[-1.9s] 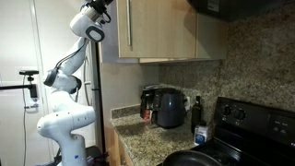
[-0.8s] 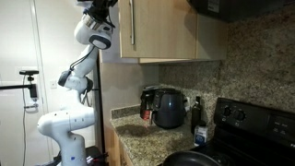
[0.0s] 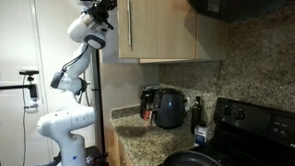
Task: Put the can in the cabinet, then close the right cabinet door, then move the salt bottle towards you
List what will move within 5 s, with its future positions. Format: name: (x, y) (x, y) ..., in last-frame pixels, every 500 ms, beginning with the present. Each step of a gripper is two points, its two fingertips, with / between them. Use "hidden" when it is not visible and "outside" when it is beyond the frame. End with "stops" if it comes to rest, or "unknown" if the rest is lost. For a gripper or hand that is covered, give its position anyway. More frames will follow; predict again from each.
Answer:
wooden cabinet door with metal handle: (157, 29) (157, 29) (159, 29) (161, 30) (161, 30) (163, 30) (168, 30) (170, 30) (172, 30) (173, 30) (174, 30)
gripper: outside (125, 2)/(125, 3) (124, 13)/(129, 14) (122, 22)/(129, 24) (123, 21)/(130, 23) (128, 34)/(135, 38) (136, 41)/(143, 45) (130, 28)/(136, 32) (123, 26)/(129, 31) (135, 26)/(141, 32) (148, 32)/(153, 39)

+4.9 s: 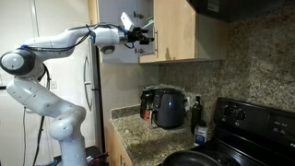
gripper: (148, 32)/(154, 39) (160, 50)/(164, 58) (168, 81)/(170, 91) (168, 93)/(169, 104) (168, 105)/(169, 116) (169, 110)/(170, 121) (164, 116)/(165, 127) (155, 123)/(157, 133) (152, 125)/(154, 135) (156, 108)/(160, 116) (156, 112)/(159, 121)

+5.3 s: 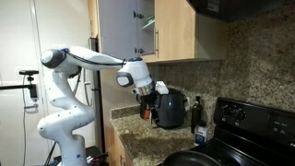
gripper: (156, 114)/(158, 122) (156, 114)/(158, 122) (161, 121)/(163, 129) (171, 125)/(171, 134) (170, 125)/(173, 132) (175, 119)/(178, 125) (181, 107)/(187, 109) (186, 105)/(192, 106) (182, 116)/(189, 119) (183, 119)/(189, 123) (198, 119)/(203, 126)

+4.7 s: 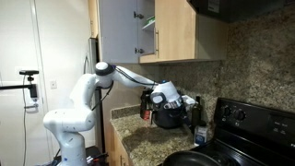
salt bottle with blue label: (201, 134) (201, 134) (201, 134) (201, 134) (200, 134) (200, 134) (195, 132) (181, 137) (169, 142) (162, 147) (155, 149)
gripper: (186, 122)/(191, 128) (205, 117)/(210, 124) (202, 118)/(208, 124) (199, 121)/(205, 127) (200, 123)/(205, 128) (200, 124)/(204, 128) (194, 120)/(201, 123) (174, 128)/(182, 130) (161, 130)/(169, 131) (155, 134)/(163, 136) (148, 138)/(155, 141)

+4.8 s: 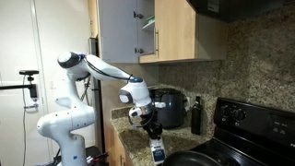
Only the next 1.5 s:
salt bottle with blue label: (158, 149) (150, 149) (148, 148) (153, 147)
gripper: (151, 137)/(159, 139) (144, 137)/(150, 141) (145, 132)/(149, 138) (157, 126)/(164, 131)

